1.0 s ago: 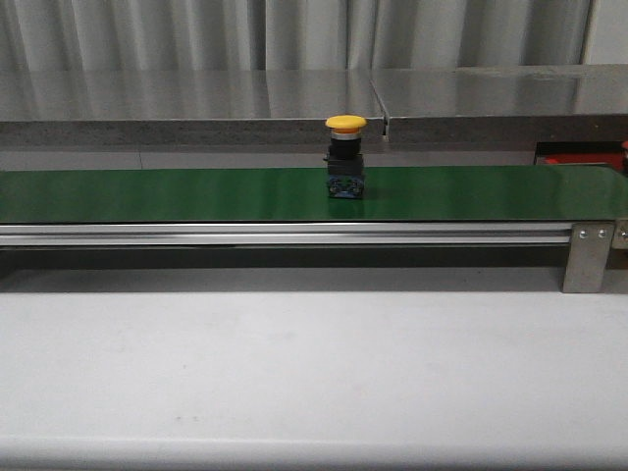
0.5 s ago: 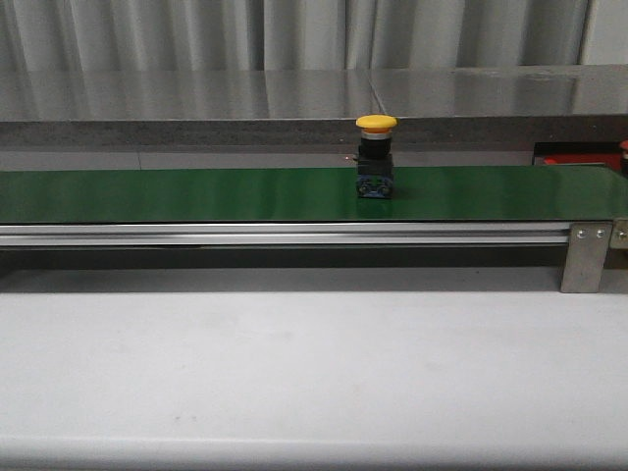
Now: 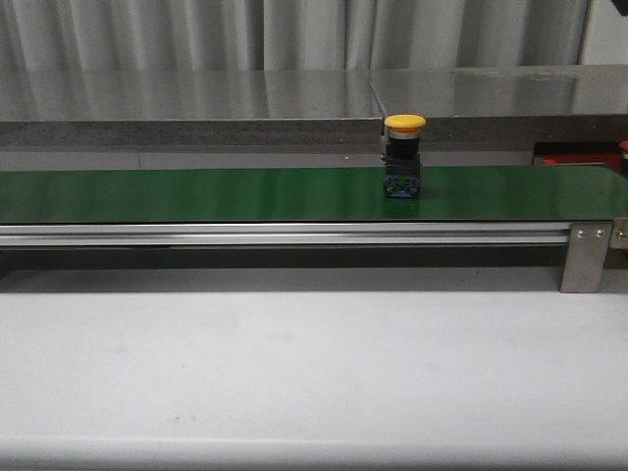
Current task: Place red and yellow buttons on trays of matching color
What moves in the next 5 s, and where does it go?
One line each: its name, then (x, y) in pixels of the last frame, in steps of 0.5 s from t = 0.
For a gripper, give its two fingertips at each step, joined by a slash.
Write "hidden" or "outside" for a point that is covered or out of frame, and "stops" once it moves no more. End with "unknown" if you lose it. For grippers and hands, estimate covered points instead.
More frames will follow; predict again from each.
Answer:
yellow push button: (403, 157) (435, 157) (466, 156) (492, 157) (556, 115) hidden hidden hidden hidden hidden hidden
robot's right gripper: outside (557, 96)/(617, 97) (499, 127)/(551, 126) (476, 149)/(517, 148) (493, 130)/(521, 131) outside outside outside outside outside outside

